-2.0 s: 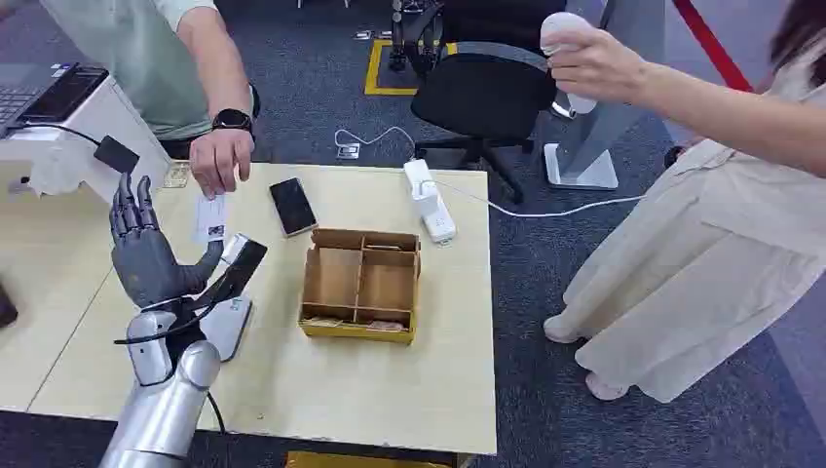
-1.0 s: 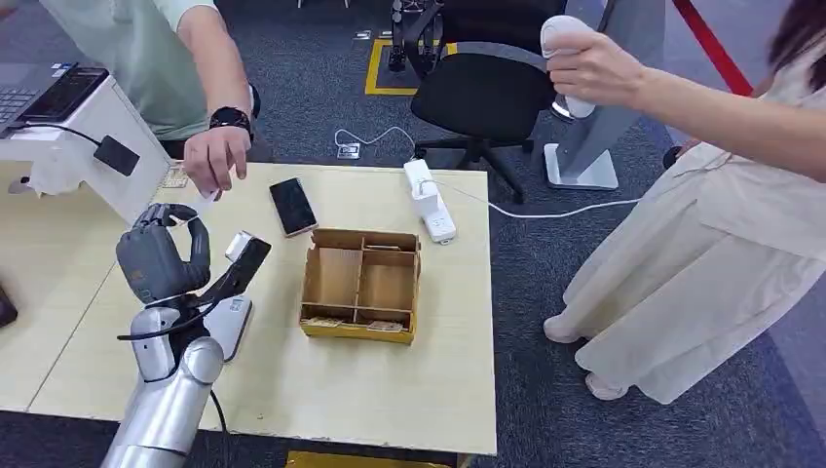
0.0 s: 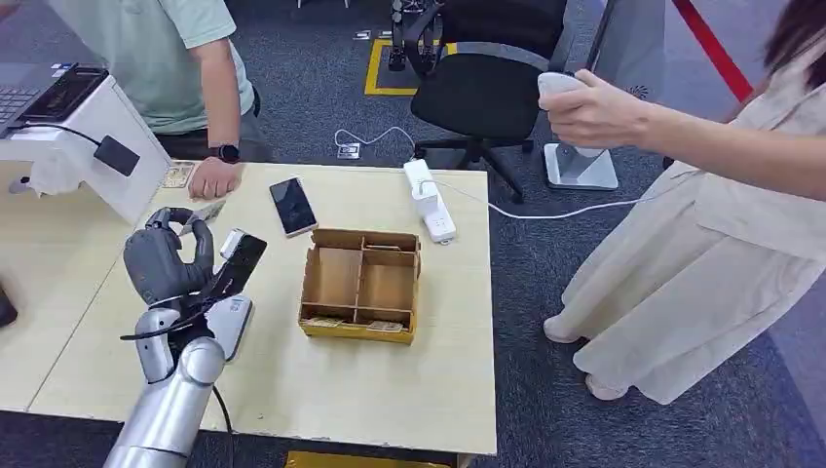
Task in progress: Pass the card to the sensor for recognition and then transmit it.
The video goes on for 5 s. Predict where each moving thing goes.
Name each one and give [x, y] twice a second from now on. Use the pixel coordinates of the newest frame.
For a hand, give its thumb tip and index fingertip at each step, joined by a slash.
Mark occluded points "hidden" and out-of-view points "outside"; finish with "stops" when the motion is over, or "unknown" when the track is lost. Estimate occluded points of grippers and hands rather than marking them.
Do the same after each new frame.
white ID card: [203, 217] [217, 248] [228, 287] [212, 296] [198, 302] [202, 309] [206, 312] [208, 311] [205, 300] [194, 274] [192, 266]
white VR controller: [570, 111] [568, 150] [568, 175] [570, 190] [572, 200] [572, 209] [572, 198] [572, 178] [572, 156] [574, 140] [579, 139]
robot hand: [200, 224]/[195, 217] [210, 255]/[206, 247] [222, 288]/[216, 281] [204, 299]/[197, 292] [191, 307]/[184, 299] [198, 318]/[192, 309] [200, 319]/[194, 309] [202, 319]/[196, 308] [200, 309]/[193, 298] [192, 286]/[183, 276] [191, 279]/[182, 270]
human hand on the left: [191, 189]/[196, 197] [191, 189]/[196, 197] [191, 189]/[196, 197] [191, 190]/[196, 197] [191, 190]/[196, 198] [191, 190]/[196, 198] [193, 190]/[198, 199] [193, 191]/[198, 199] [191, 191]/[197, 199] [187, 190]/[197, 197] [169, 174]/[198, 183]
human hand on the right: [577, 72]/[539, 102] [556, 118]/[536, 151] [545, 147]/[532, 184] [549, 159]/[534, 197] [551, 170]/[537, 209] [552, 183]/[538, 219] [551, 170]/[534, 206] [553, 146]/[535, 183] [562, 122]/[537, 157] [570, 102]/[541, 138] [578, 98]/[547, 136]

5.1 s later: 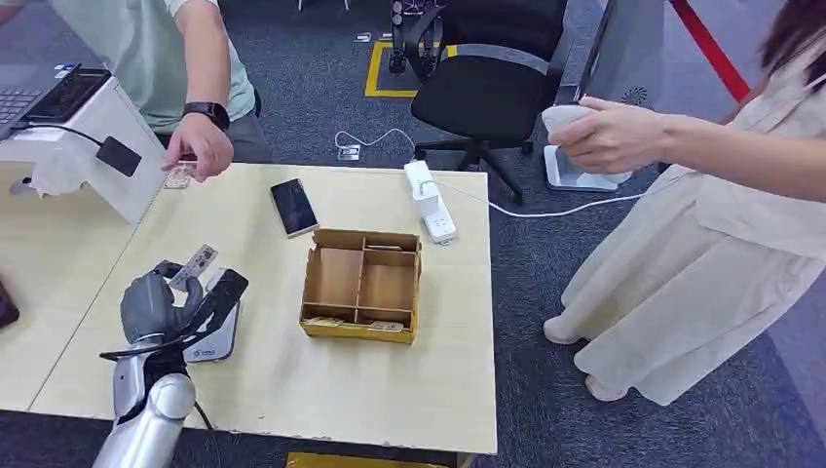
white ID card: [192, 266] [178, 247] [178, 222] [182, 195] [205, 190] [189, 176] [190, 175] [197, 177] [200, 177] stops
white VR controller: [581, 141] [557, 82] [550, 56] [547, 39] [553, 40] [571, 46] [600, 66] [630, 89] [658, 114] [665, 137] [660, 134]
robot hand: [192, 279]/[183, 270] [177, 260]/[168, 249] [179, 236]/[170, 225] [186, 211]/[176, 200] [203, 223]/[163, 180] [210, 227]/[143, 164] [200, 237]/[123, 173] [186, 248]/[105, 188] [172, 262]/[84, 206] [179, 291]/[101, 232] [202, 316]/[147, 251]
human hand on the left: [164, 168]/[199, 178] [168, 194]/[206, 207] [179, 191]/[203, 206] [191, 181]/[197, 197] [213, 175]/[218, 189] [195, 178]/[206, 180] [187, 182]/[200, 183] [184, 186]/[198, 188] [170, 182]/[178, 191] [162, 181]/[170, 188] [172, 177]/[180, 184]
human hand on the right: [580, 100]/[549, 138] [558, 39]/[522, 77] [551, 16]/[514, 50] [549, 1]/[511, 31] [559, 1]/[511, 29] [584, 3]/[533, 29] [613, 25]/[562, 48] [643, 52]/[592, 70] [670, 79]/[620, 95] [674, 102]/[629, 117] [667, 101]/[626, 115]

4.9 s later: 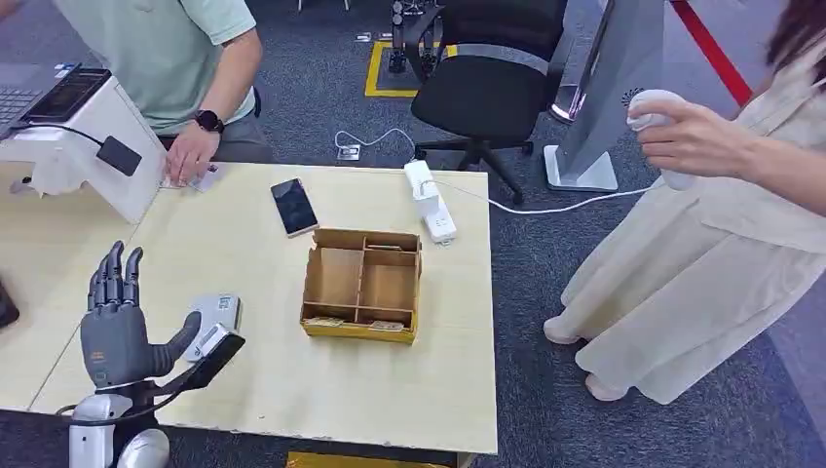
white VR controller: [662, 134] [649, 134] [637, 134] [630, 139] [631, 137] [628, 118] [628, 116] [628, 120] [629, 119] [629, 114] [627, 98]
robot hand: [196, 314]/[138, 249] [225, 323]/[183, 255] [246, 330]/[220, 260] [270, 339]/[256, 269] [288, 355]/[284, 284] [307, 361]/[306, 292] [315, 359]/[314, 289] [320, 354]/[320, 284] [321, 347]/[323, 288] [318, 336]/[319, 306] [316, 328]/[318, 316]
human hand on the left: [167, 177]/[174, 185] [192, 175]/[204, 182] [193, 171]/[209, 192] stops
human hand on the right: [671, 101]/[629, 115] [653, 101]/[616, 116] [638, 100]/[606, 118] [629, 106]/[601, 123] [629, 104]/[605, 120] [626, 82]/[604, 97] [625, 80]/[604, 95] [625, 85]/[603, 100] [625, 86]/[604, 100] [626, 81]/[605, 95] [625, 64]/[604, 78]

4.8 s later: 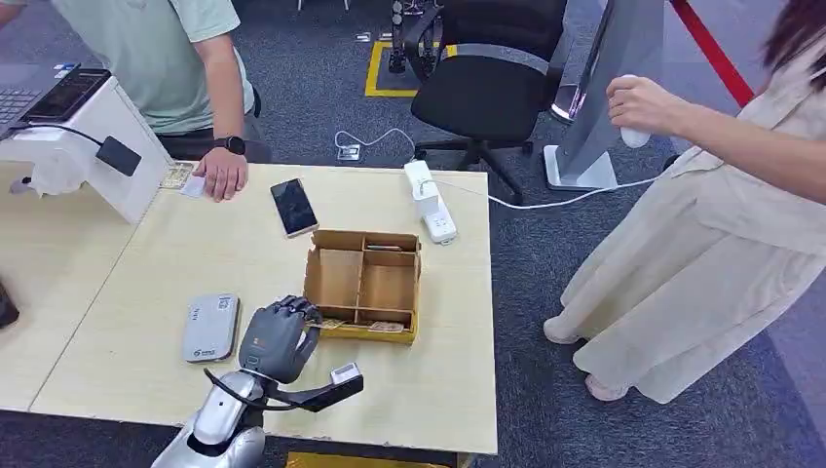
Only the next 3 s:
gold card: [325, 325] [321, 321] [321, 295] [285, 235] [251, 194] [219, 161] [200, 141]
white VR controller: [630, 111] [622, 79] [617, 32] [599, 8] hidden hidden hidden
robot hand: [316, 330]/[318, 317] [316, 326]/[319, 315] [313, 300]/[315, 289] [275, 240]/[276, 229] [243, 200]/[240, 190] [214, 168]/[207, 158] [196, 149]/[187, 138]
human hand on the left: [195, 173]/[208, 195] [195, 173]/[208, 195] [195, 173]/[208, 195] [209, 148]/[220, 173] [216, 136]/[224, 157] [221, 129]/[224, 144] [223, 124]/[225, 136]
human hand on the right: [627, 78]/[607, 92] [621, 43]/[600, 57] [614, 7]/[596, 13] outside outside outside outside

